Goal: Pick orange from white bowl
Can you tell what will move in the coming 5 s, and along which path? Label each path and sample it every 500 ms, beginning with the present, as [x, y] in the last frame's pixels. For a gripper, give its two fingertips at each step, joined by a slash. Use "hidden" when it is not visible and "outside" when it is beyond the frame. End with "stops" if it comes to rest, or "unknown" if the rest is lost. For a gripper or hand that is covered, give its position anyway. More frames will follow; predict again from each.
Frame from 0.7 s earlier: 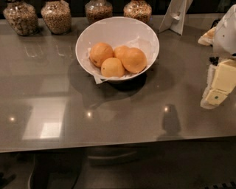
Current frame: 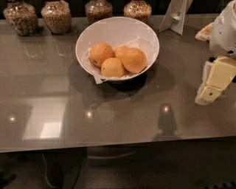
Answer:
robot gripper with cream fingers: [201, 102]/[197, 37] [180, 88]/[184, 27] [160, 73]/[170, 17] [147, 66]/[159, 20] [140, 61]/[148, 30] [136, 59]/[141, 39] [134, 64]/[140, 42] [132, 68]/[138, 44] [131, 71]/[136, 47] [129, 72]/[135, 50] [129, 71]/[135, 51]

